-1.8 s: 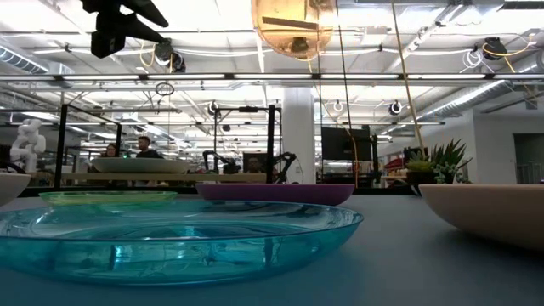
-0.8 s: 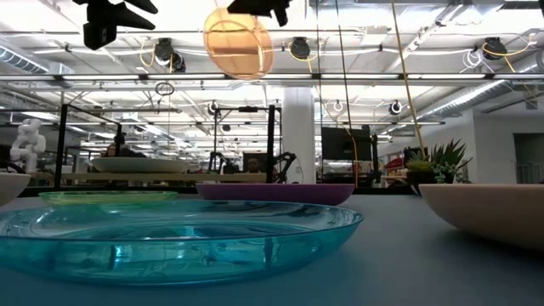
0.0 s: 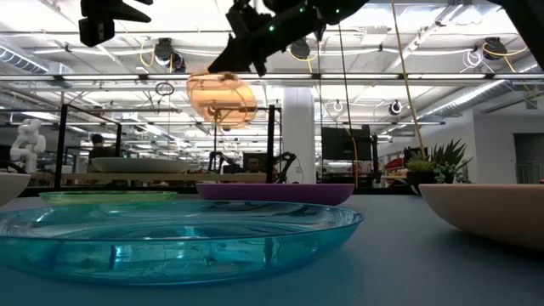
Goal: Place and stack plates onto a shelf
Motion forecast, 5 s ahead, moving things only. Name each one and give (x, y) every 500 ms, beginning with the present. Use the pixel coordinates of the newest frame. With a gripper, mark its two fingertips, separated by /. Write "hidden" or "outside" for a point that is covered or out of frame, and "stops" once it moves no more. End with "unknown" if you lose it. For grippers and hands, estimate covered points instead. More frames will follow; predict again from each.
translucent orange plate: (222, 99) (219, 115) (231, 128) (233, 140) (226, 141) (224, 148) (226, 159) (228, 169) stops
robot's left gripper: (151, 21)/(152, 5) (151, 22)/(152, 5) (152, 23)/(154, 7) (152, 23)/(154, 8) (153, 24)/(155, 8) (153, 24)/(155, 8) (153, 24)/(155, 8) (153, 24)/(155, 8) (153, 24)/(155, 8) (165, 53)/(167, 42) (216, 112)/(217, 114)
robot's right gripper: (210, 68)/(210, 68) (208, 90)/(208, 90) (220, 108)/(220, 108) (222, 120)/(222, 120) (217, 118)/(217, 118) (211, 119)/(211, 119) (216, 131)/(216, 131) (217, 139)/(218, 138) (215, 96)/(217, 97) (260, 76)/(261, 79) (326, 44)/(327, 47)

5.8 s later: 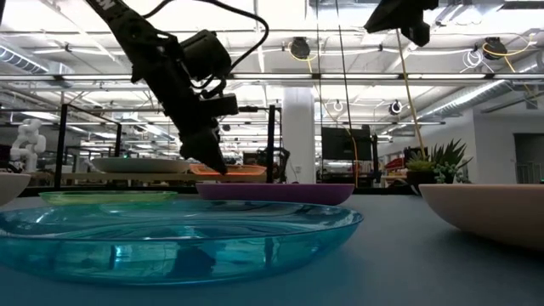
beige plate: (5, 188) (5, 188) (5, 188) (5, 188) (5, 188) (5, 188) (5, 188) (5, 188) (5, 188) (3, 187) (30, 111)
robot's left gripper: (225, 168)/(225, 172) (226, 162)/(229, 166) (226, 134)/(231, 135) (203, 85)/(207, 77) (161, 32)/(160, 14) (78, 22)/outside outside outside outside outside outside
robot's right gripper: (365, 29)/(365, 32) (364, 30)/(365, 33) (367, 34)/(368, 36) (374, 35)/(374, 38) (374, 14)/(375, 19) (380, 16)/(381, 21) (401, 2)/(402, 8) (405, 4)/(406, 10) (405, 3)/(406, 9) (405, 2)/(405, 8) (390, 11)/(390, 17)

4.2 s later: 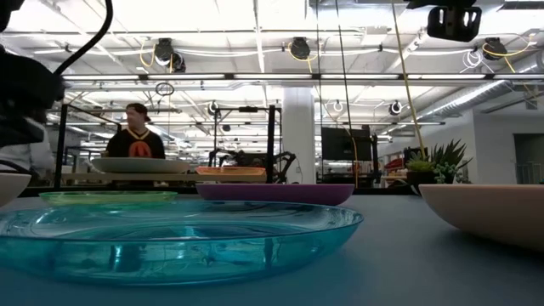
beige plate: (5, 188) (2, 187) (48, 60) (131, 15) (176, 27) (206, 41) (216, 23) (229, 13) (240, 8) (246, 8) (251, 11)
robot's left gripper: outside outside (3, 88)/(2, 86) (114, 45)/(114, 44) (150, 49)/(151, 48) (157, 58)/(158, 57) (175, 39)/(176, 38) (195, 31)/(195, 30) (203, 21)/(204, 20) (205, 22)/(206, 22) (211, 24)/(218, 16)
robot's right gripper: (404, 2)/(405, 8) (404, 2)/(404, 8) (374, 12)/(376, 17) outside (341, 1)/(342, 5) outside/(348, 1) outside outside outside (285, 0)/(286, 1) (287, 5)/(287, 5)

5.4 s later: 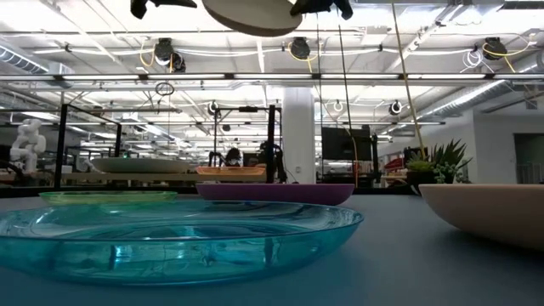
beige plate: (252, 10) (259, 10) (262, 12) (263, 15) (262, 16) (257, 12) (241, 42) (218, 69) (195, 70) (184, 89) (173, 109)
robot's left gripper: (198, 7)/outside outside (224, 2)/outside outside (223, 8)/(228, 3) (220, 10)/(221, 9) (196, 44)/(197, 44) (175, 75)/(176, 74) (157, 71)/(158, 70) (154, 77)/(155, 76) (134, 101)/(135, 100)
robot's right gripper: (292, 12)/(292, 12) (294, 17)/(294, 17) (297, 22)/(297, 22) (298, 25)/(298, 25) (298, 25)/(298, 25) (297, 19)/(302, 24) (334, 22)/(346, 35) (346, 1)/(355, 17) outside/(351, 12) outside/(347, 7) outside/(346, 5)

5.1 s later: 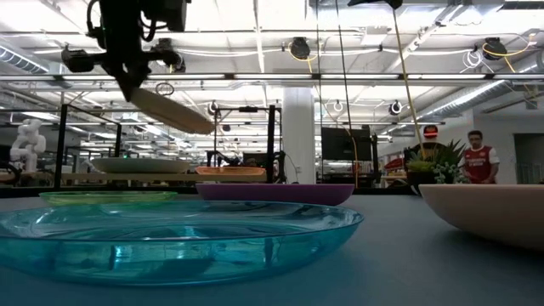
beige plate: (172, 111) (151, 128) (143, 137) (141, 139) (146, 148) (145, 158) stops
robot's left gripper: (129, 101)/(130, 101) (106, 115)/(107, 115) (100, 117)/(104, 117) (100, 117)/(105, 117) (96, 126)/(110, 126) (130, 112)/(147, 112) (178, 116)/(184, 115) (183, 134)/(184, 134) (189, 143)/(189, 143) (180, 150)/(180, 150) (167, 157)/(167, 157)

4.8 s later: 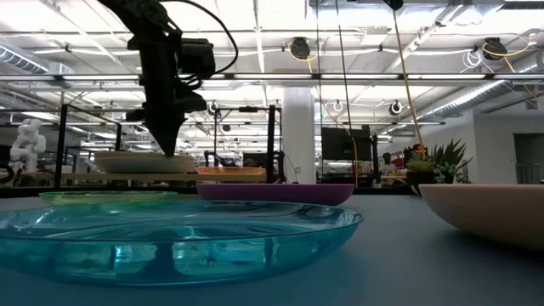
robot's left gripper: (169, 156)/(169, 156) (167, 157)/(167, 157) (170, 147)/(170, 147) (169, 126)/(169, 126) (153, 112)/(154, 111) (168, 58)/(170, 56) (154, 48)/(155, 46) (155, 48)/(156, 45) (161, 51)/(163, 49) stops
robot's right gripper: outside/(345, 1) outside/(345, 1) outside/(345, 1) outside/(357, 8) outside/(388, 8) (416, 24)/(421, 48) (475, 105)/(458, 119) (478, 146)/(445, 151) (476, 161)/(452, 165) (495, 183)/(464, 187) (502, 203)/(472, 206)

